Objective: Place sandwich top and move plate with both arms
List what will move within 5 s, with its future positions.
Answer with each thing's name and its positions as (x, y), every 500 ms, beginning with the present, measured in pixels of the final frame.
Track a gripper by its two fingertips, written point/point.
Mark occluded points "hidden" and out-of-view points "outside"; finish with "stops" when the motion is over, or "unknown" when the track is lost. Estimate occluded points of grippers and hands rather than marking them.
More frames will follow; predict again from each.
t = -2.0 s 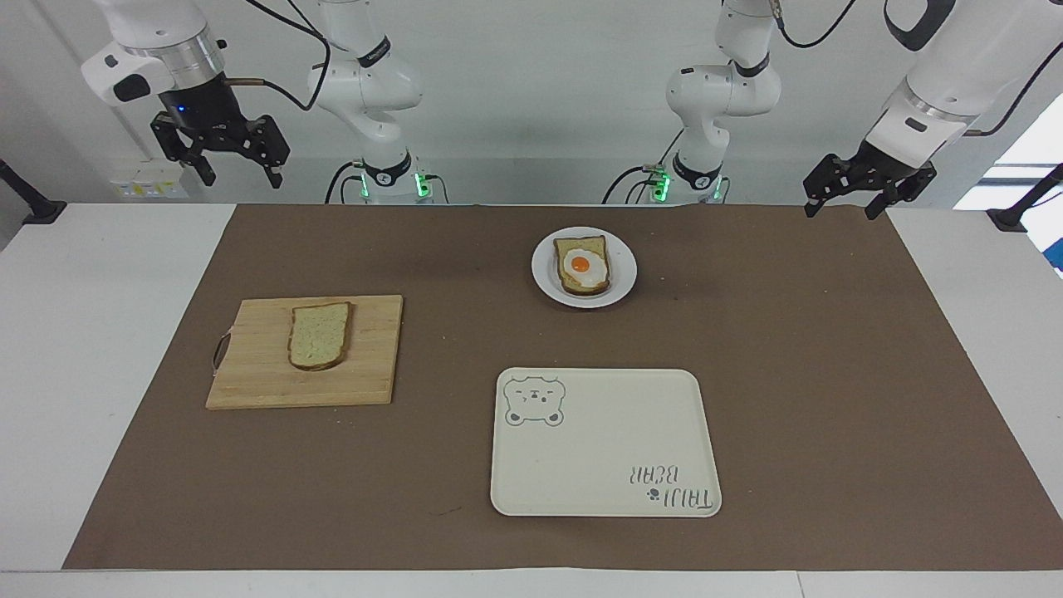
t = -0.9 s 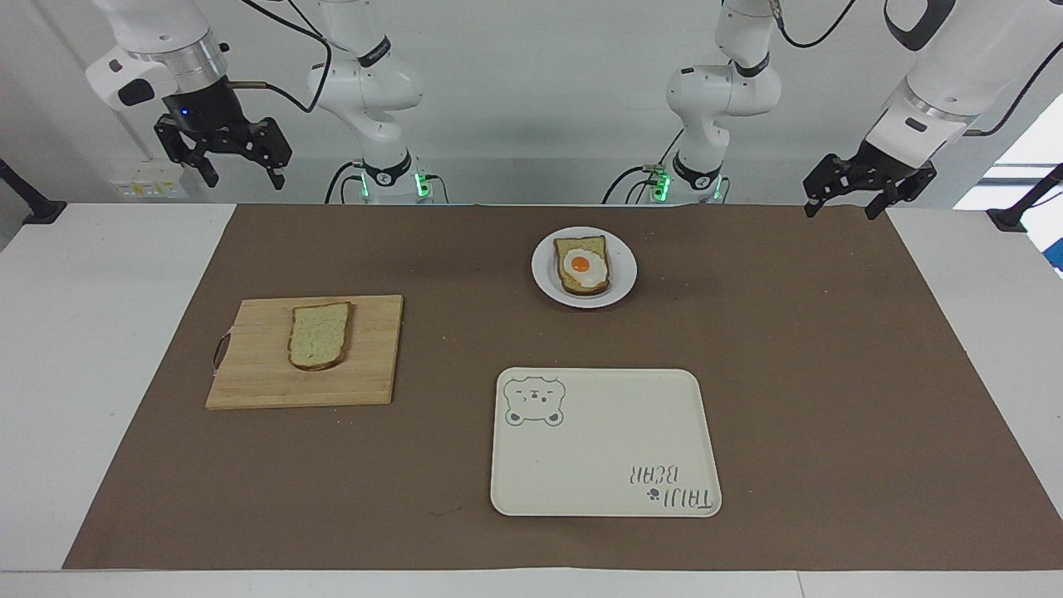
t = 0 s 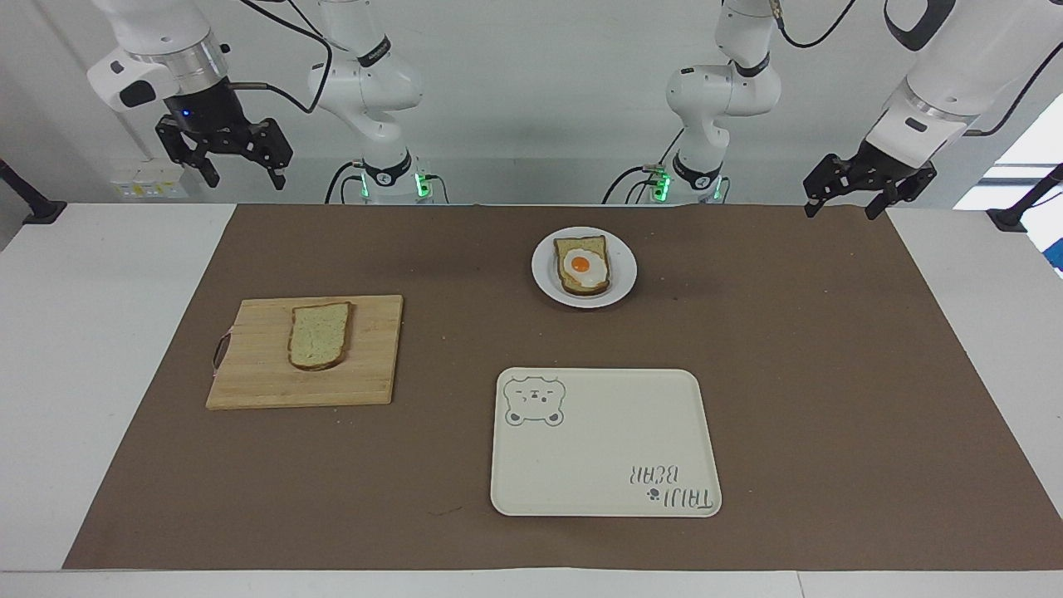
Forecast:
robot's right gripper: (217, 183)/(279, 186) (217, 183)/(279, 186) (219, 190)/(280, 193) (220, 216)/(282, 216) (230, 266)/(289, 263) (233, 333)/(288, 325) (241, 356)/(292, 339) (266, 358)/(312, 341) (276, 356)/(320, 339) (279, 353)/(320, 338) (295, 351)/(306, 346)

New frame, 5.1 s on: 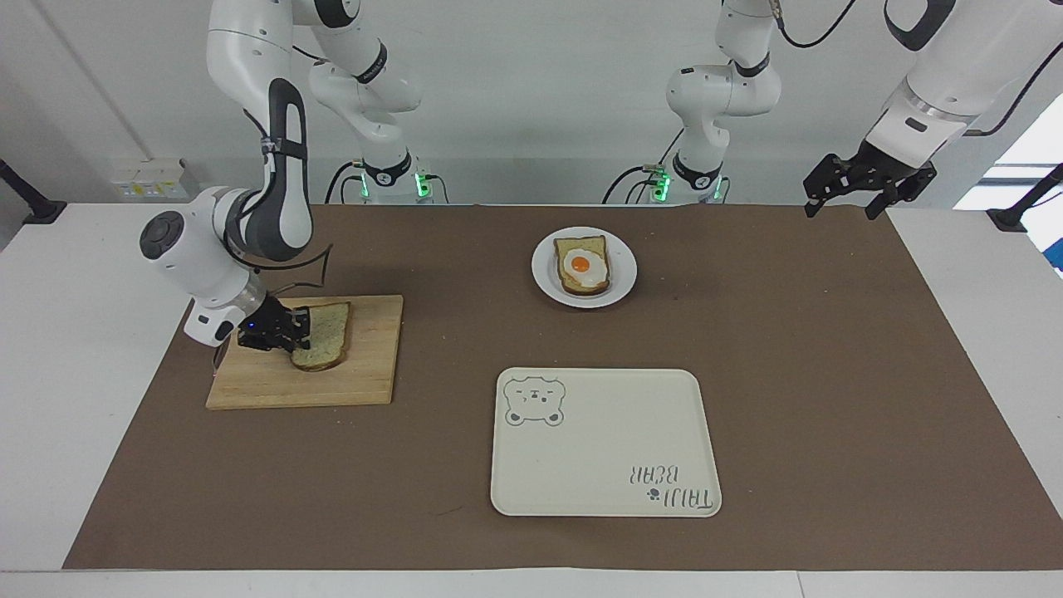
plain bread slice: (319, 334) (321, 336) (324, 335) (331, 327) (346, 301) (391, 293) (445, 281) (500, 260) (548, 239) (582, 244) (594, 252)
robot's right gripper: (297, 350)/(304, 347) (298, 350)/(302, 348) (300, 350)/(304, 348) (302, 336)/(306, 335) (314, 308)/(319, 306) (364, 300)/(368, 298) (417, 291)/(421, 289) (482, 264)/(487, 262) (528, 246)/(532, 244) (558, 245)/(562, 243) (577, 259)/(581, 257)

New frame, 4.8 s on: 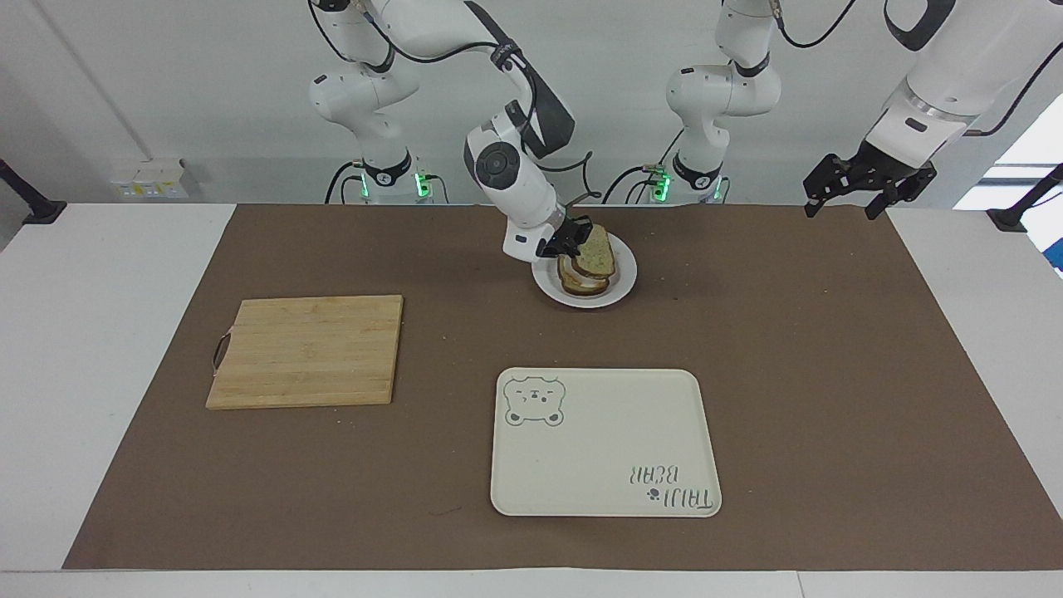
robot's left gripper: (812, 212)/(868, 213) (812, 212)/(868, 213) (812, 212)/(868, 213) (812, 212)/(868, 213) (812, 212)/(868, 213) (813, 212)/(868, 214) (811, 211)/(867, 213) (797, 239)/(851, 241) (774, 264)/(824, 268) (736, 277)/(780, 285) (678, 275)/(713, 288)
robot's right gripper: (571, 253)/(575, 251) (576, 261)/(579, 259) (570, 264)/(574, 263) (554, 274)/(578, 263) (504, 305)/(545, 288) (437, 308)/(485, 294) (390, 305)/(443, 293) (337, 270)/(396, 261) (284, 235)/(349, 231) (231, 188)/(296, 189) (218, 175)/(282, 178)

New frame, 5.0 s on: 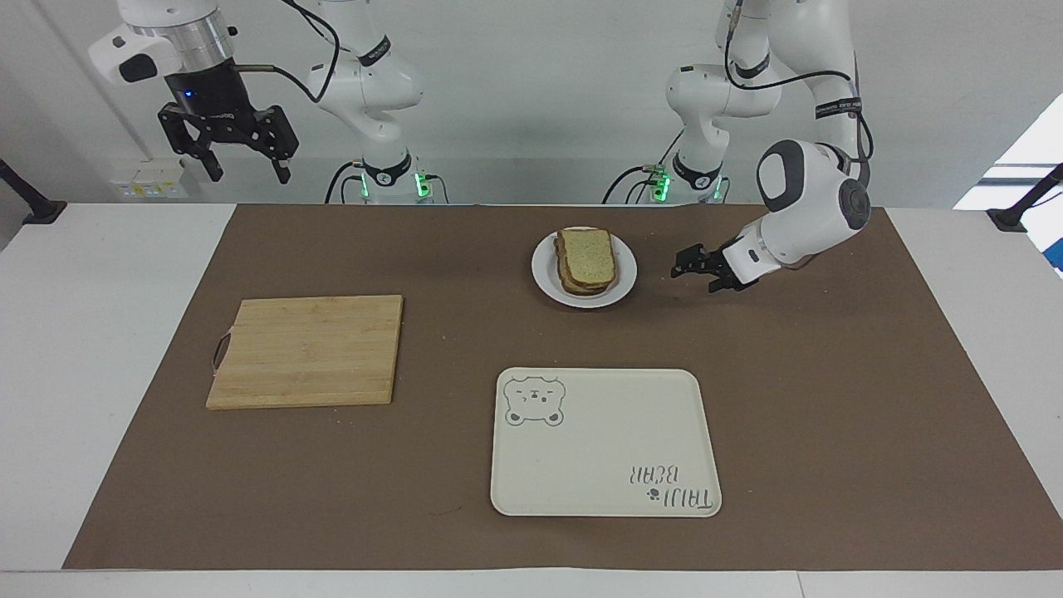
plain bread slice: (588, 256) (588, 256) (588, 256) (588, 256) (588, 256) (586, 256) (584, 256) (590, 260) (601, 269) (615, 295) (622, 328)
round white plate: (585, 267) (585, 267) (585, 267) (585, 267) (585, 267) (583, 267) (581, 267) (587, 272) (598, 280) (611, 307) (617, 341)
bread slice with fried egg: (583, 266) (583, 266) (583, 266) (583, 266) (583, 266) (581, 266) (580, 266) (585, 270) (595, 278) (609, 305) (614, 338)
robot's left gripper: (677, 275)/(713, 288) (650, 266)/(676, 281) (630, 256)/(650, 272) (626, 258)/(638, 269) (625, 260)/(632, 268) (622, 263)/(624, 265) (622, 261)/(622, 261) (631, 265)/(631, 266) (648, 280)/(649, 281) (664, 308)/(664, 309) (673, 333)/(673, 334)

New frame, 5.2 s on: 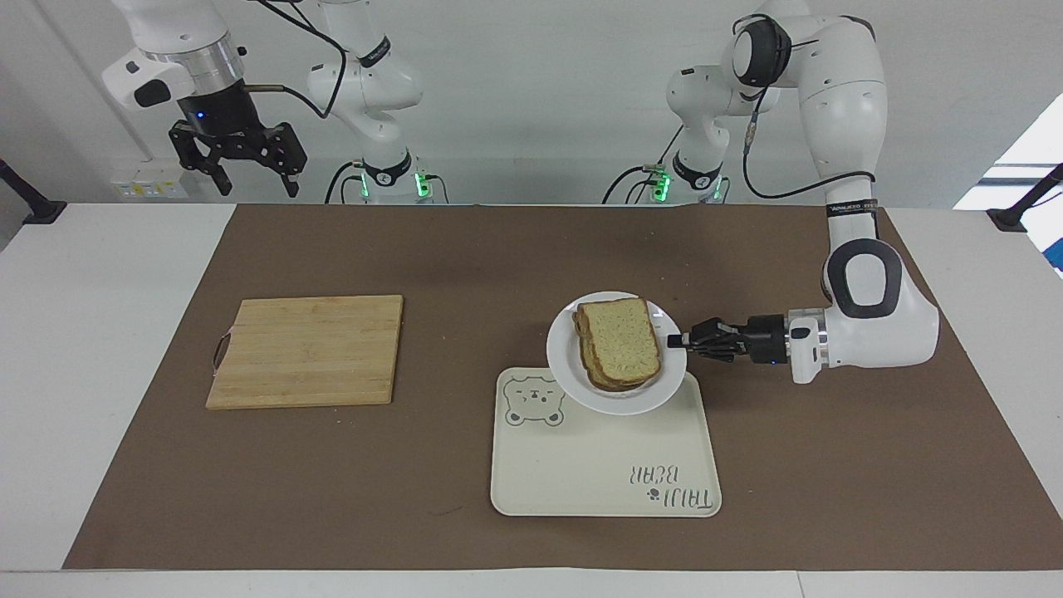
plain bread slice: (621, 339) (616, 355) (614, 397) (610, 405) (612, 415) stops
round white plate: (616, 352) (611, 368) (611, 411) (606, 418) (608, 428) stops
bread slice with fried egg: (613, 349) (609, 363) (608, 406) (603, 413) (607, 422) stops
robot's left gripper: (670, 343)/(671, 343) (664, 374)/(665, 375) (666, 393)/(666, 394) (659, 406)/(659, 407) (661, 414)/(663, 415) (675, 410)/(697, 423) (705, 408)/(746, 428) (773, 429)/(828, 445) (828, 363)/(888, 366) (833, 291)/(891, 291) (811, 257)/(864, 257)

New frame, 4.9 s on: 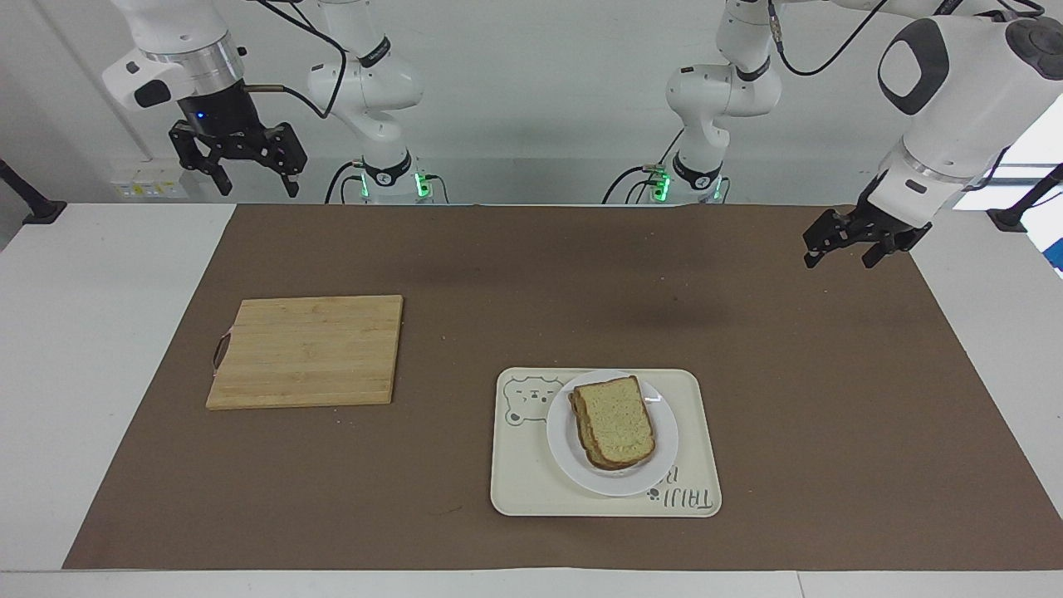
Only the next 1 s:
robot's left gripper: (812, 263)/(866, 263) (813, 236)/(867, 236) (818, 220)/(874, 220)

